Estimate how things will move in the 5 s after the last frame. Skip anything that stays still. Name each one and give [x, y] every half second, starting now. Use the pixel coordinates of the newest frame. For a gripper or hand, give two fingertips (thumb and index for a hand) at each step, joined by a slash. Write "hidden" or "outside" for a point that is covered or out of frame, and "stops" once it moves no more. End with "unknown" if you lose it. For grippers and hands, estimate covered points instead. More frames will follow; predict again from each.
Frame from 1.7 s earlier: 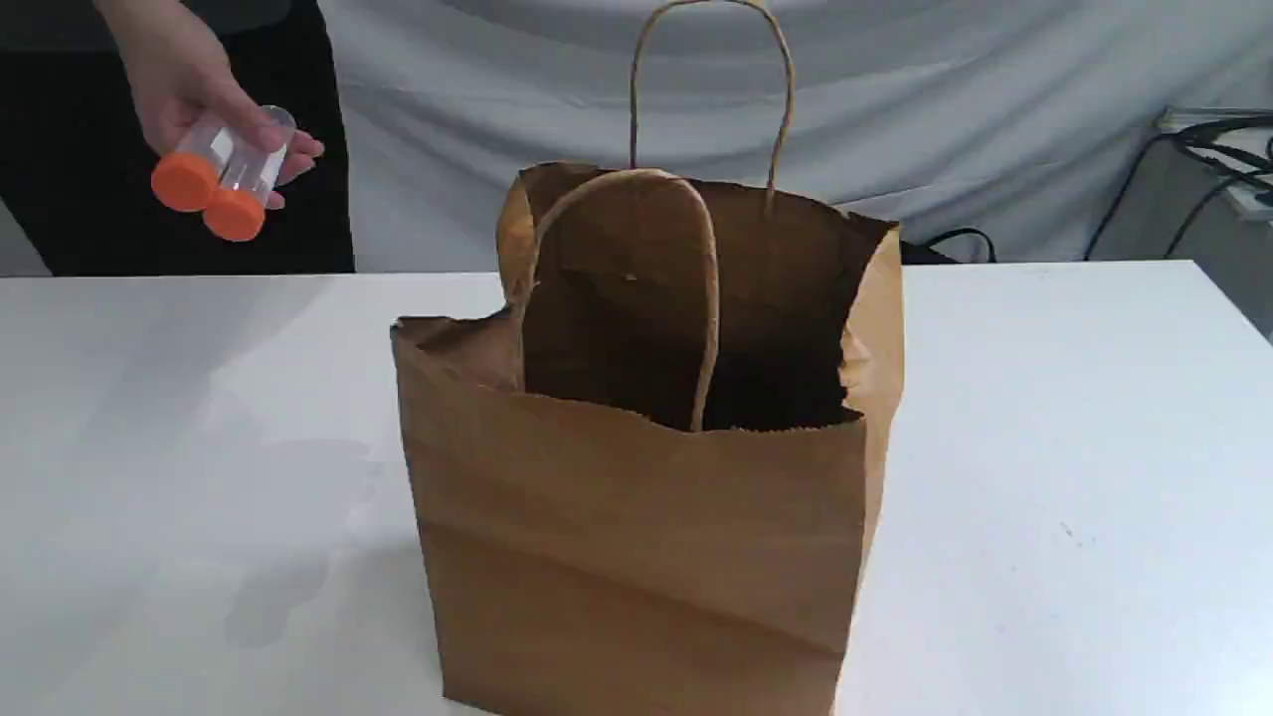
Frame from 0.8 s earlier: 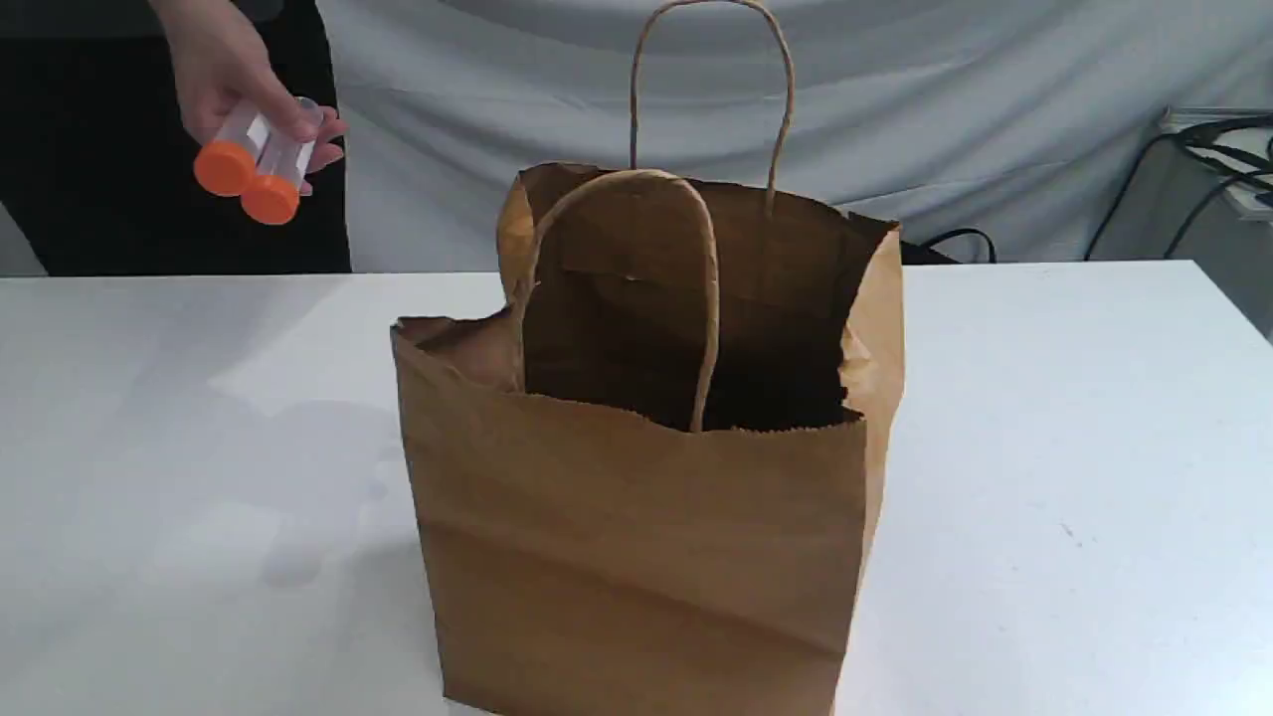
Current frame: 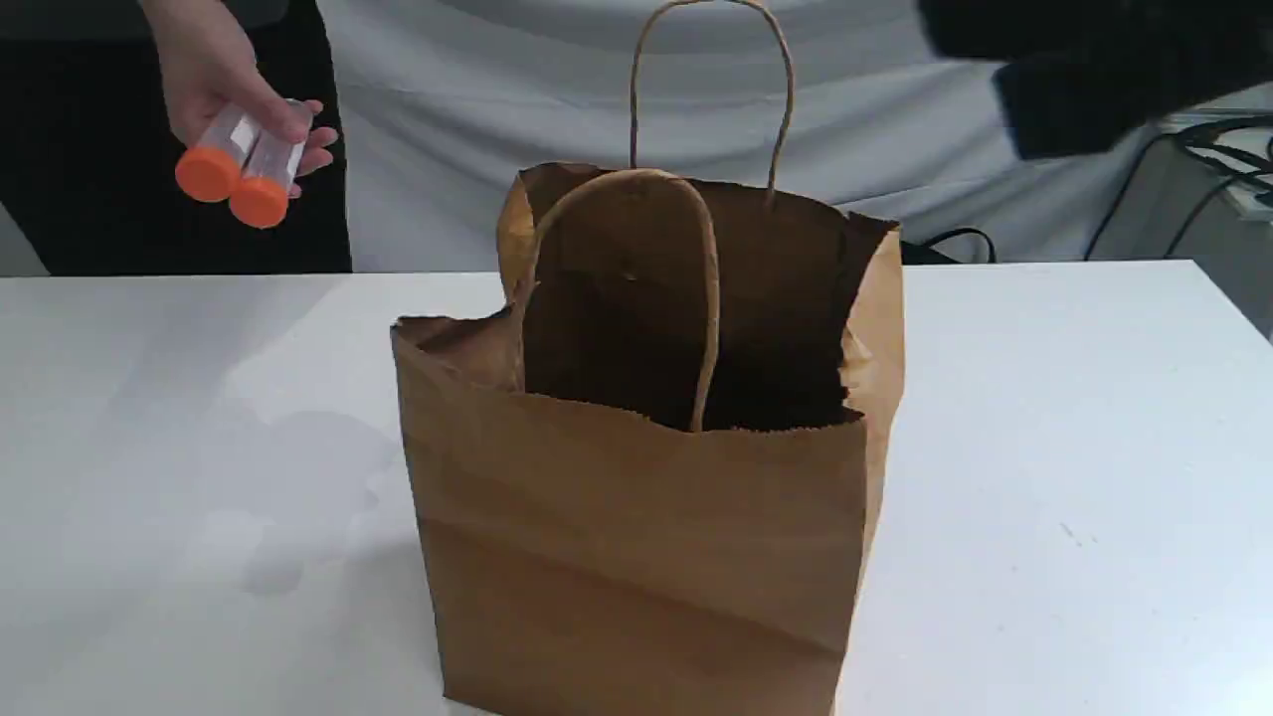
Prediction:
clear tube with orange cap: [221, 151] [217, 151] [209, 153] [199, 156] [192, 158] [185, 163] [168, 165] [180, 170] [233, 162] [286, 155] [327, 150]
clear tube with orange cap: [271, 167] [266, 167] [259, 170] [249, 176] [240, 181] [232, 182] [215, 188] [228, 191] [284, 182] [339, 173] [382, 166]
human hand: [300, 135]/[334, 133] [295, 132]/[331, 133] [286, 138]/[328, 144] [275, 148]/[322, 165] [268, 152]/[312, 180] [260, 151]/[303, 158] [243, 158]/[295, 176] [252, 161]/[298, 173] [298, 150]/[343, 172] [345, 140]/[389, 172] [382, 132]/[425, 171]
robot's left gripper: outside outside outside outside outside outside outside outside [424, 120]/[451, 148] [527, 87]/[564, 153] [557, 148]/[590, 210]
robot's right gripper: [913, 45]/[913, 45] [676, 268]/[676, 268] [645, 302]/[706, 223] [655, 272]/[717, 196] [649, 317]/[656, 308] [643, 315]/[643, 314] stops

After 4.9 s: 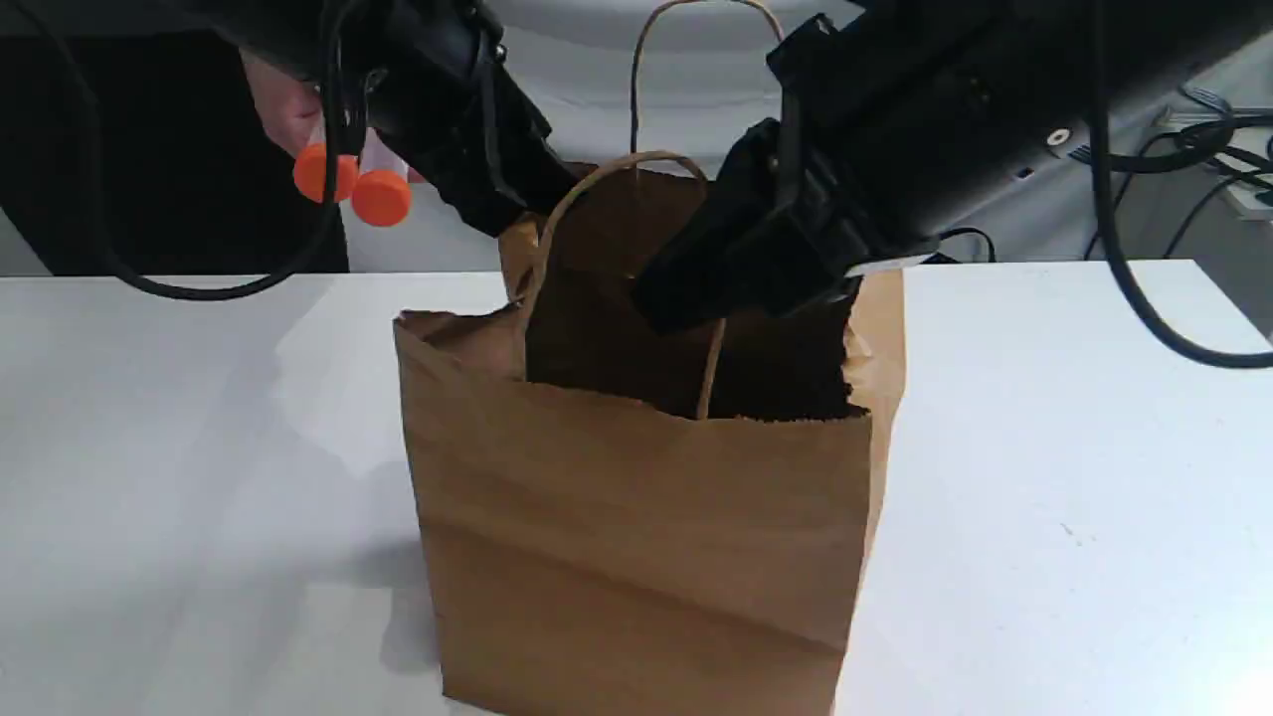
brown paper bag: [650, 455] [651, 456] [652, 457] [644, 452] [635, 446] [629, 438] [629, 421] [629, 403] [562, 378] [496, 372] [482, 411]
robot's left gripper: [550, 141]/[583, 205] [606, 139]/[634, 190] [612, 195]/[626, 223] [619, 214]/[619, 214] [527, 220]/[527, 220] [483, 231]/[483, 231] [481, 231]/[482, 231] [478, 211]/[478, 211] [440, 146]/[440, 146] [398, 119]/[398, 119] [404, 155]/[404, 155]
robot's right gripper: [639, 317]/[640, 316] [640, 325]/[640, 324] [640, 325]/[640, 324] [626, 316]/[627, 316] [590, 63]/[590, 62] [576, 63]/[577, 63] [575, 66]/[576, 65] [570, 36]/[571, 36] outside [470, 208]/[471, 208] [509, 312]/[510, 311]

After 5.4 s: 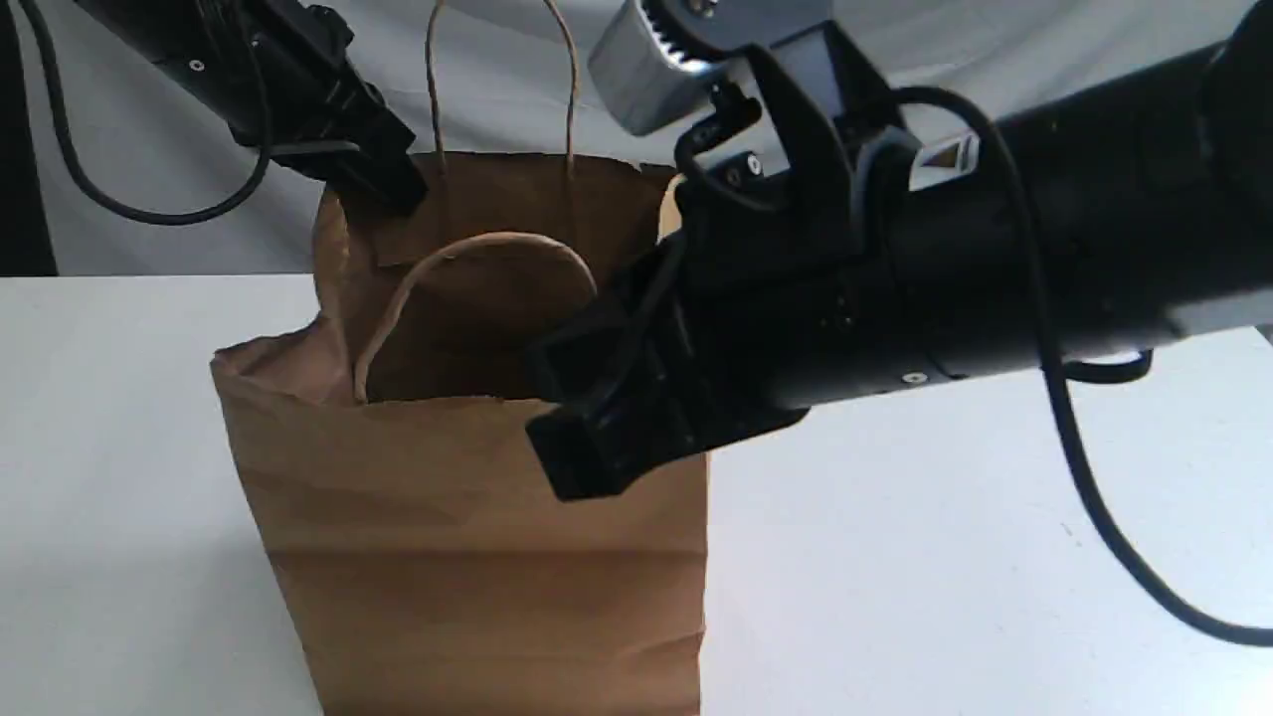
robot's left gripper: [419, 205]/[419, 206] [402, 194]/[436, 211] [356, 163]/[421, 195] [312, 85]/[365, 113] [263, 69]/[263, 69] [213, 163]/[213, 163] [57, 122]/[57, 122] outside outside outside outside
robot's right gripper: [530, 374]/[530, 373] [543, 383]/[544, 383] [543, 382]/[544, 381] [543, 373]/[544, 372] [534, 374]/[552, 362] [504, 314]/[608, 253] [718, 93]/[732, 82] [1068, 78]/[1068, 78] [1041, 412]/[1041, 412] stops

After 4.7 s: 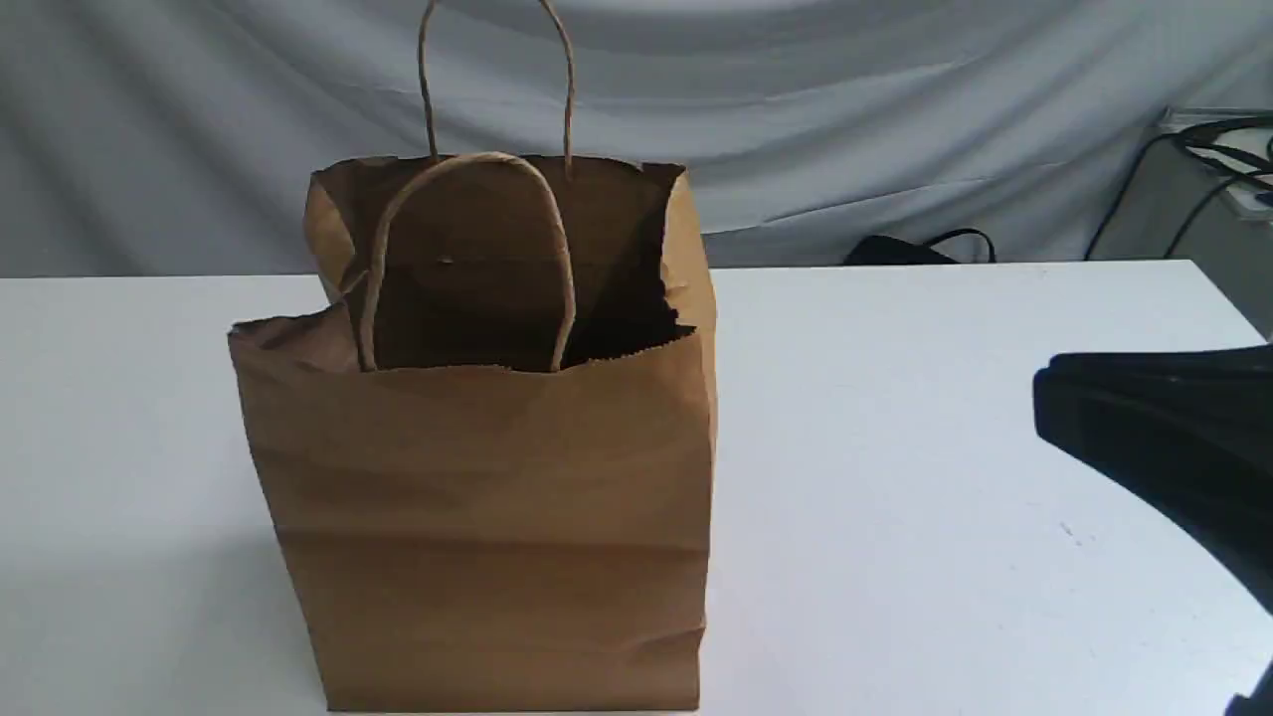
robot's right gripper: [1031, 410]/[1031, 410] [1031, 410]/[1031, 410] [1049, 316]/[1049, 316] outside outside outside outside stops

